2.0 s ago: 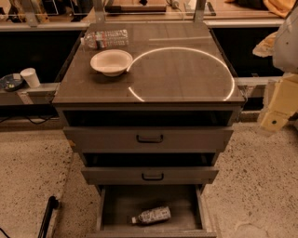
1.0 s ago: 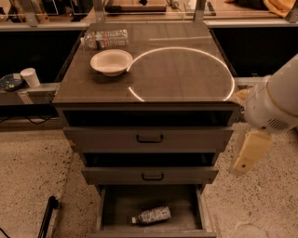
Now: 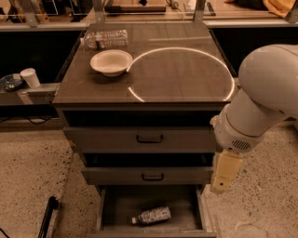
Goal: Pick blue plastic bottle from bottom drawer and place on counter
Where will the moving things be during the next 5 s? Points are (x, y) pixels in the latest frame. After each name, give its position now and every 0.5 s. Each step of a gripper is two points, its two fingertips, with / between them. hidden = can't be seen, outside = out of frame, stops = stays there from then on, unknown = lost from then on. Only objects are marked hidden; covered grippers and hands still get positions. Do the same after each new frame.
robot gripper: (211, 122)/(216, 192) (187, 151)/(186, 211) (166, 179)/(163, 229) (166, 177)/(161, 223) (166, 176)/(159, 225) (165, 175)/(157, 229) (165, 175)/(157, 231) (161, 176)/(159, 232) (159, 176)/(159, 232) (155, 182)/(162, 233) (152, 195)/(166, 236)

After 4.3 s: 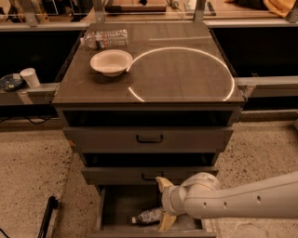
robot gripper: (156, 178)/(160, 231) (153, 190)/(165, 236) (152, 195)/(166, 236) (153, 194)/(166, 236) (156, 190)/(165, 235) (155, 192)/(162, 236) stops

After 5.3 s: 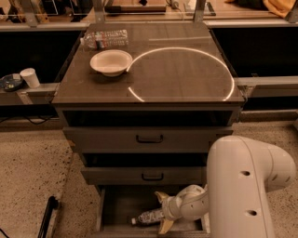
robot gripper: (156, 192)/(161, 233) (156, 193)/(161, 233) (156, 195)/(162, 233) (156, 195)/(162, 234) (157, 191)/(162, 233) (156, 195)/(162, 233) (156, 200)/(162, 233) (156, 198)/(161, 230) (156, 199)/(160, 229) (156, 201)/(160, 229) (156, 203)/(161, 229)

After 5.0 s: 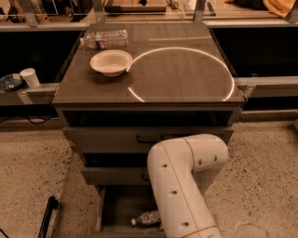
robot gripper: (156, 203)/(161, 229) (156, 208)/(160, 226) (157, 208)/(159, 225) (157, 207)/(160, 225) (158, 205)/(160, 225) (157, 204)/(160, 225) (156, 204)/(159, 225) (155, 202)/(159, 223) (155, 199)/(161, 222) (155, 198)/(163, 222) (158, 190)/(168, 216)

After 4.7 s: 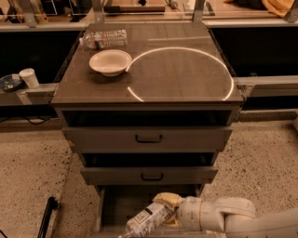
blue-labelled plastic bottle: (148, 220) (151, 208) (152, 202) (157, 182) (162, 170) (166, 162) (170, 154) (173, 141) (187, 116) (198, 85) (196, 52)
robot gripper: (155, 198)/(164, 224) (160, 186)/(169, 212) (161, 180)/(170, 206) (169, 162)/(178, 188) (175, 150)/(184, 177) (180, 143)/(188, 170) (184, 135)/(193, 163) (186, 121)/(196, 148) (201, 95)/(209, 124) (215, 65)/(219, 97) (217, 34)/(216, 68)

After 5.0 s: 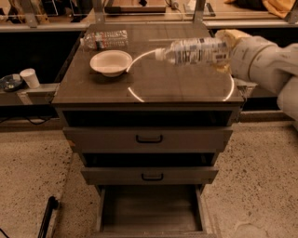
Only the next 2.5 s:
blue-labelled plastic bottle: (196, 52) (199, 51) (203, 50) (205, 50) (205, 55) (206, 59)
robot gripper: (217, 34)/(216, 68) (220, 34)/(218, 65) (223, 34)/(220, 62) (225, 31)/(222, 62) (228, 23)/(222, 68) (231, 15)/(222, 74)

